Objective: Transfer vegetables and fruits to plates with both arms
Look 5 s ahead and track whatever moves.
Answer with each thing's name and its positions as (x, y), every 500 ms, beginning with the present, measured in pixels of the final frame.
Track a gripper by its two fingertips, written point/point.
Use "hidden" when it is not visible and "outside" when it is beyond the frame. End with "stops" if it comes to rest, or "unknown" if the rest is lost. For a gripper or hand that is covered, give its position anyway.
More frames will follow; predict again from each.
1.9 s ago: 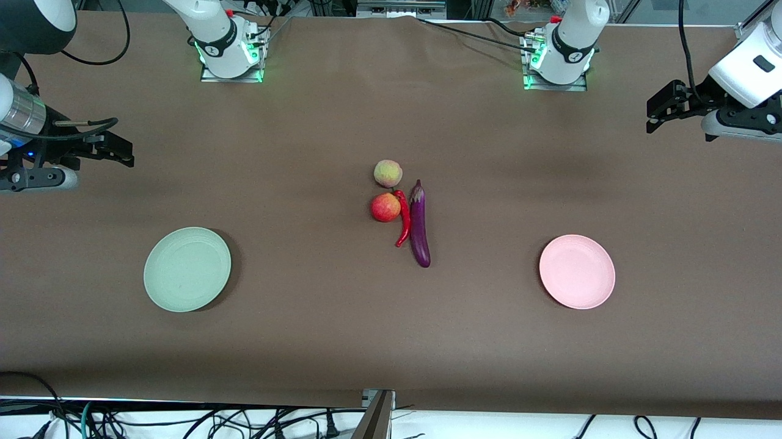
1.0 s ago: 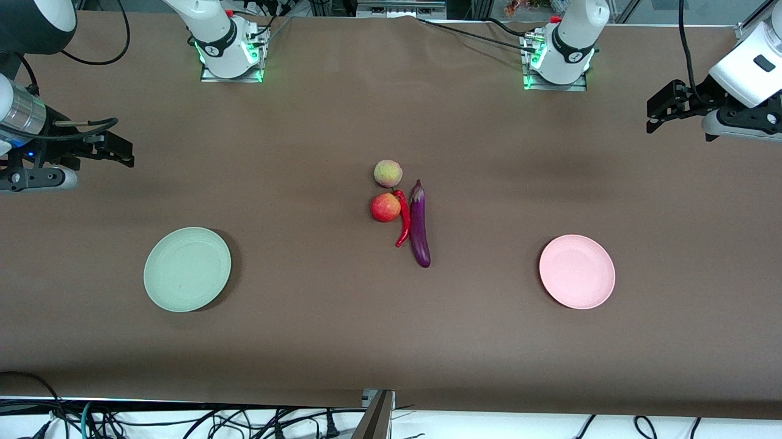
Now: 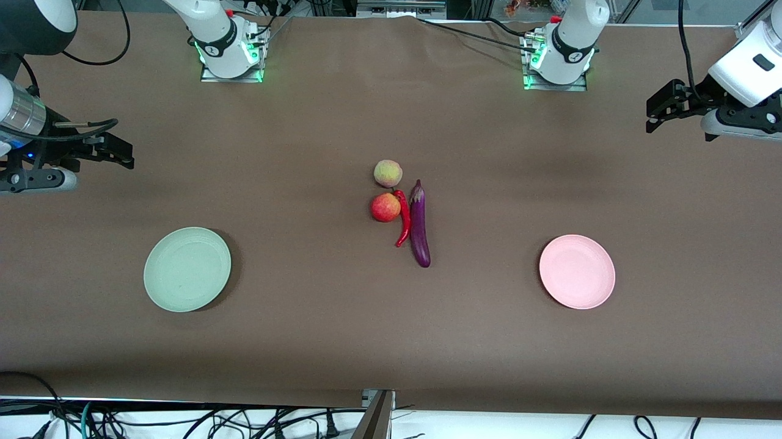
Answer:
robot's right gripper: (80, 168)/(130, 165) (80, 170)/(129, 167) (82, 171)/(131, 168) (84, 171)/(134, 168) (84, 171)/(133, 168) (84, 172)/(133, 168) (84, 173)/(133, 170) (90, 176)/(138, 172) (91, 178)/(139, 175) stops

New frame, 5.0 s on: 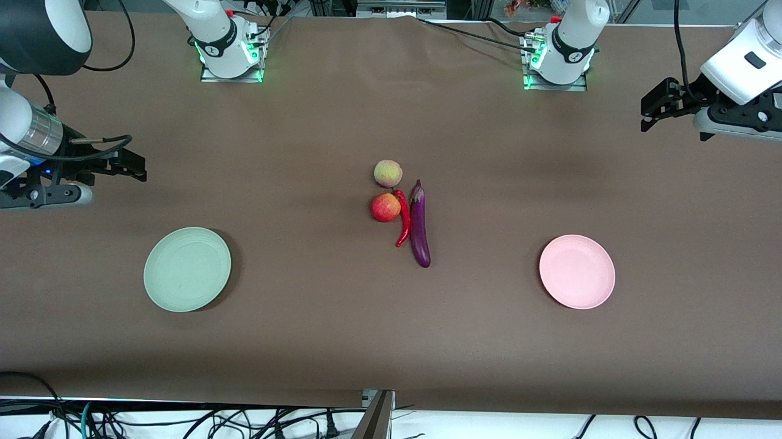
robot's right gripper: (95, 181)/(142, 178) (105, 185)/(152, 181) (110, 188)/(156, 183) (111, 188)/(156, 183) (110, 188)/(156, 183) (110, 188)/(156, 183) (119, 187)/(163, 183) (200, 198)/(240, 197) (315, 187)/(352, 191) (368, 171)/(401, 177) (376, 168)/(408, 175)

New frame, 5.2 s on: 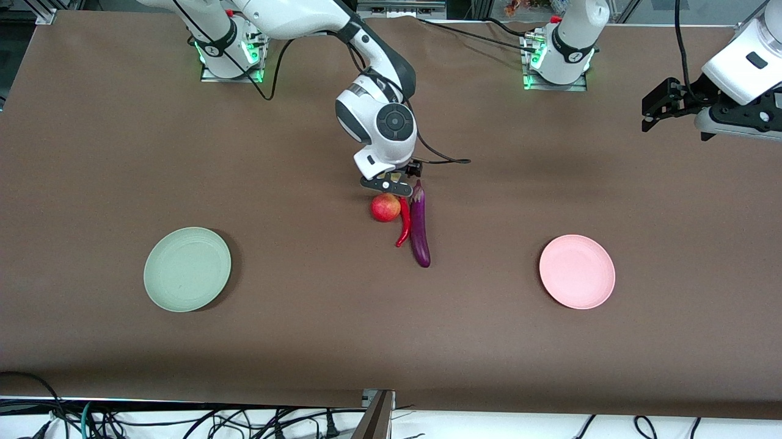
yellow-green peach: (387, 173) (387, 173) (387, 173) (387, 173) (387, 173) hidden hidden hidden hidden hidden (178, 250)
robot's left gripper: (646, 127)/(700, 135) (646, 127)/(700, 135) (645, 126)/(699, 135) (644, 126)/(699, 134) (644, 126)/(699, 134) (644, 126)/(699, 134) (644, 126)/(699, 134) (644, 126)/(699, 134) (644, 126)/(699, 134) (644, 126)/(698, 134) (630, 130)/(683, 139)
robot's right gripper: (377, 167)/(407, 174) (376, 164)/(406, 170) (375, 164)/(405, 169) (365, 167)/(395, 171) (371, 173)/(402, 176) (372, 178)/(404, 182) (373, 180)/(403, 183) (373, 179)/(396, 182) (316, 193)/(342, 194) (200, 242)/(229, 239) (164, 267)/(191, 261)

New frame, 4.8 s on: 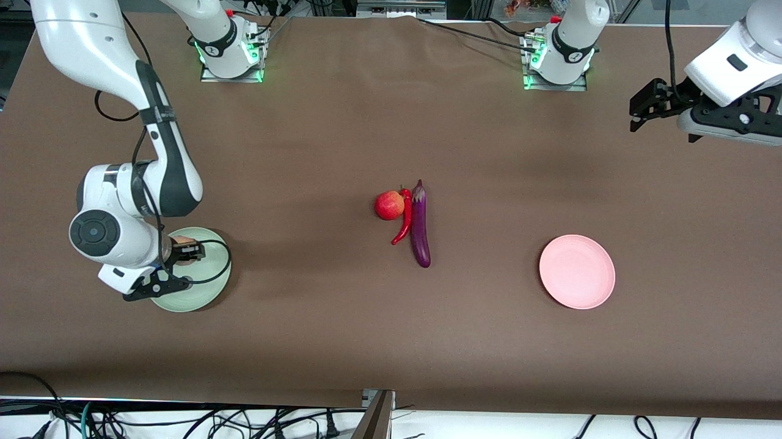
yellow-green peach: (181, 249) (171, 254) (164, 258) (162, 259) (162, 259) (162, 259) hidden (162, 259) stops
purple eggplant: (419, 226) (419, 226) (419, 226) (419, 226) (419, 226) (419, 226) (419, 226) (429, 227) (499, 244) (569, 261) (582, 263)
robot's left gripper: (635, 127)/(689, 136) (611, 143)/(659, 152) (610, 156)/(657, 163) (506, 191)/(546, 195) (460, 235)/(492, 231) (407, 230)/(438, 226) (411, 234)/(440, 229) (412, 232)/(425, 230) (489, 260)/(502, 259) (564, 264)/(577, 267) (571, 262)/(583, 266)
robot's right gripper: (169, 262)/(196, 257) (163, 273)/(189, 266) (154, 274)/(179, 267) (152, 272)/(178, 265) (150, 275)/(182, 267) (168, 279)/(202, 269) (225, 263)/(258, 258) (284, 242)/(317, 240) (330, 218)/(363, 218) (363, 203)/(395, 207) (367, 206)/(398, 211)

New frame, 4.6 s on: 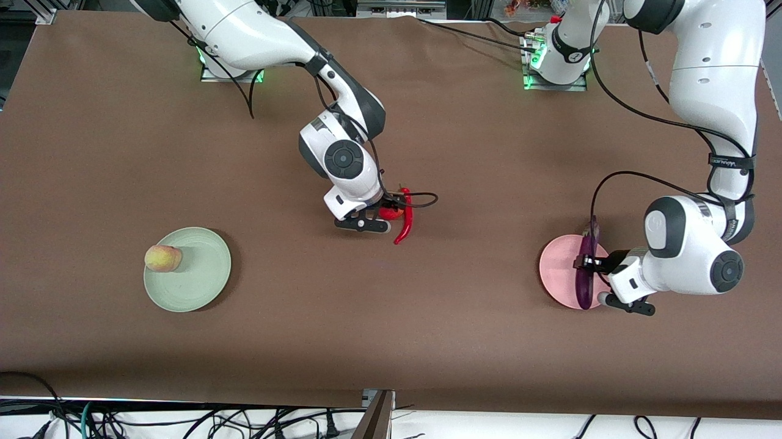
red pomegranate: (389, 205) (389, 205) (389, 205) (342, 218) (294, 232) (245, 246) (211, 254) (201, 261) stops
red chili pepper: (406, 217) (406, 217) (406, 217) (406, 217) (406, 217) (406, 217) (406, 217) (409, 220) (475, 243) (531, 257) (553, 261)
robot's left gripper: (574, 264)/(586, 267) (570, 263)/(582, 266) (564, 264)/(591, 271) (523, 260)/(550, 258) (458, 245)/(486, 234) (395, 218)/(422, 205) (391, 216)/(418, 204) (402, 215)/(410, 211) (466, 239)/(472, 237) (528, 255)/(535, 255) (551, 259)/(557, 260)
robot's right gripper: (363, 205)/(395, 209) (368, 206)/(399, 211) (372, 205)/(402, 210) (374, 207)/(401, 212) (342, 223)/(370, 228) (231, 253)/(260, 249) (189, 262)/(217, 255) (186, 270)/(214, 263) (178, 272)/(212, 264) (149, 243)/(187, 234) (112, 185)/(156, 180)

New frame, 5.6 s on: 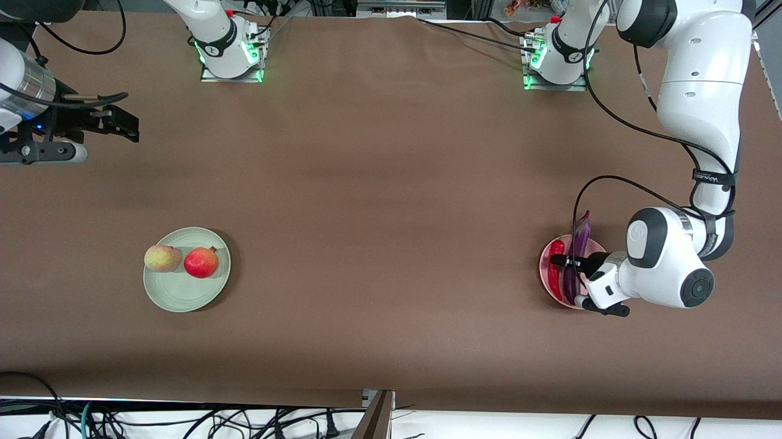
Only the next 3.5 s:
robot's left gripper: (552, 258)/(573, 263) (552, 259)/(580, 265) (576, 247)/(609, 257) (640, 188)/(682, 198) (659, 103)/(714, 106) (650, 129)/(701, 132) (652, 154)/(703, 157) (656, 134)/(707, 136)

